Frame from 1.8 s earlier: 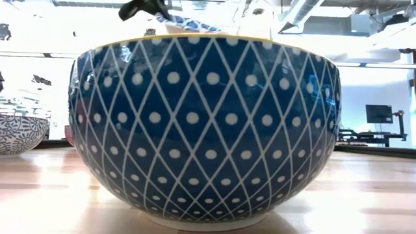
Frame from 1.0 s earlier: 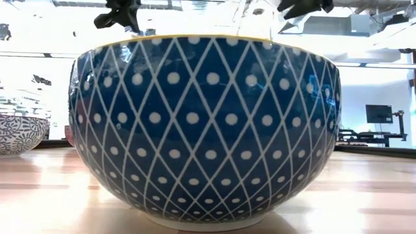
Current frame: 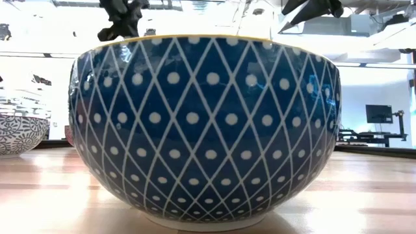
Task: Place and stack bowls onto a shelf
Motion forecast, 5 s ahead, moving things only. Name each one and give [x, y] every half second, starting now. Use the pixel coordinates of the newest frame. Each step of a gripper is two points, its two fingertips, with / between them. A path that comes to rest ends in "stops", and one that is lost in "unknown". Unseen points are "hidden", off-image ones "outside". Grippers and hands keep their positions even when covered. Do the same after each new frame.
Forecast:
robot's left gripper: [140, 47]/[140, 47] [150, 63]/[150, 63] [147, 54]/[155, 46] [144, 66]/[153, 61] [150, 48]/[158, 42] [169, 2]/outside outside [138, 22]/[142, 13] [116, 42]/[122, 35] [99, 36]/[103, 32] [109, 36]/[112, 33]
robot's right gripper: [283, 14]/[291, 24] [285, 8]/[293, 20] [283, 12]/[292, 24] [274, 9]/[284, 21] [270, 15]/[279, 28] outside outside [238, 32]/[240, 52] [240, 89]/[245, 99] [244, 71]/[252, 83] [243, 62]/[251, 78]

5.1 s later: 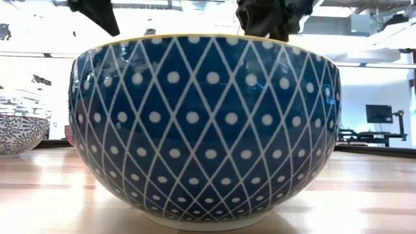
blue diamond-patterned bowl: [205, 129] [205, 129] [205, 129] [205, 129] [205, 129] [205, 129] [219, 123] [241, 113] [247, 94] [243, 68] [239, 68]
robot's left gripper: [118, 35]/[121, 34] [173, 41]/[173, 42] [165, 77]/[165, 78] [164, 36]/[165, 34] [150, 2]/outside [126, 16]/[127, 11] [113, 19]/[113, 14] [112, 13]/[112, 8] [111, 15]/[112, 11] [116, 28]/[118, 26] [104, 65]/[107, 64]
robot's right gripper: [241, 56]/[250, 73] [239, 35]/[249, 58] [244, 34]/[255, 57] [245, 41]/[255, 63] [231, 40]/[243, 71] [241, 111]/[247, 133] [258, 158]/[261, 168] [252, 159]/[253, 160] [242, 66]/[243, 67] [248, 56]/[249, 57] [253, 73]/[253, 74]

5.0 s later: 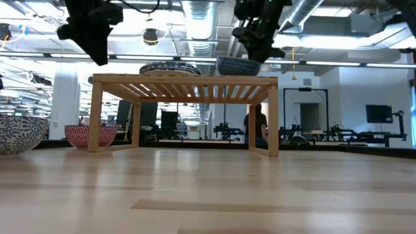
blue diamond-patterned bowl: [239, 68] [235, 72] [235, 72] [235, 72] [242, 72] [249, 73] stops
wooden slatted shelf: [185, 110] [185, 110] [186, 111] [186, 111] [194, 111] [202, 112] stops
blue and white patterned plate: [168, 68] [169, 68] [170, 69] [170, 69] [176, 69] [182, 70] stops
stack of dark-rimmed plates: [171, 73] [172, 73] [173, 74] [173, 74] [178, 74] [184, 75] stops
robot's left gripper: [104, 65]/[107, 64] [110, 77]/[113, 76] [122, 76]/[125, 74] [103, 66]/[107, 66] [109, 88]/[112, 87] [95, 91]/[98, 91] [82, 95]/[83, 95] [85, 116]/[85, 117] [81, 115]/[90, 116] [70, 116]/[81, 117] [59, 136]/[70, 136]
robot's right gripper: [253, 73]/[253, 74] [246, 74]/[253, 77] [242, 39]/[251, 47] [246, 38]/[255, 45] [248, 39]/[257, 46] [250, 40]/[258, 47] [253, 43]/[262, 49] [254, 43]/[262, 49] [254, 44]/[261, 49] [257, 46]/[264, 51] [259, 47]/[265, 51]

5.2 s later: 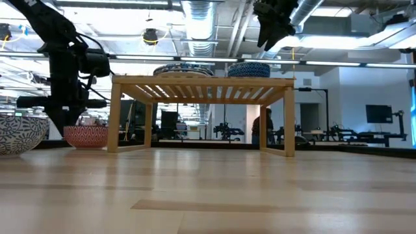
red patterned bowl: [89, 136] [87, 110] [113, 55] [154, 23] [200, 15] [212, 15] [220, 12] [225, 10] [237, 26] [248, 59] [247, 68]
robot's left gripper: [66, 136]/[69, 136] [64, 110]/[64, 110] [93, 50]/[93, 50] [146, 24]/[147, 24] outside outside outside outside outside [184, 20]/[190, 18] [165, 29]/[171, 29]
robot's right gripper: [259, 47]/[266, 51] [257, 45]/[264, 50] [230, 18]/[237, 28] outside outside [227, 2]/[232, 3] [231, 7]/[235, 6] [229, 3]/[232, 3] [241, 27]/[243, 27] [252, 69]/[253, 70] [247, 72]/[252, 74]

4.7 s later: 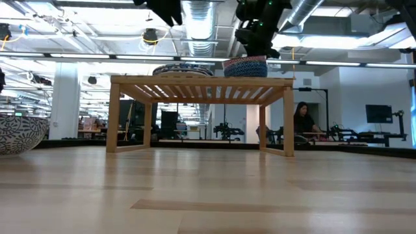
white bowl with dark leaf pattern: [6, 136] [6, 136] [6, 136] [6, 136] [6, 136] [6, 136] [6, 136] [6, 136] [17, 130] [87, 52] [155, 8]
robot's left gripper: [174, 25]/[181, 24] [156, 29]/[161, 28] [181, 53]/[179, 53] [176, 73]/[174, 72] [171, 43]/[170, 40] [112, 26]/[114, 21] [34, 78]/[36, 74] [27, 119]/[21, 118] [14, 133]/[13, 132] [81, 60]/[81, 60] [148, 6]/[148, 6]
robot's right gripper: [248, 73]/[249, 74] [245, 69]/[252, 73] [235, 37]/[242, 44] [248, 18]/[255, 25] [246, 22]/[253, 30] [254, 16]/[260, 23] [253, 13]/[259, 21] [254, 13]/[261, 21] [254, 12]/[260, 20] outside/[245, 9] outside

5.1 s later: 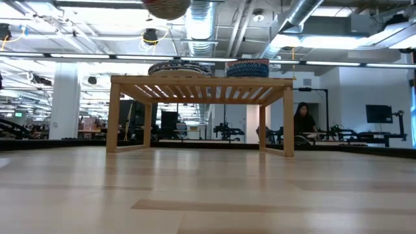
white bowl with dark leaf pattern: [166, 3] [197, 0] [204, 0] [205, 0] hidden hidden [229, 0] [236, 22] [244, 50] [248, 59] [250, 55]
robot's left gripper: [157, 0]/[157, 0] outside outside outside outside outside outside outside outside outside outside
robot's right gripper: outside outside outside outside outside outside outside [242, 20]/[243, 20] [253, 56]/[254, 57] [250, 61]/[251, 61] [252, 61]/[253, 62]

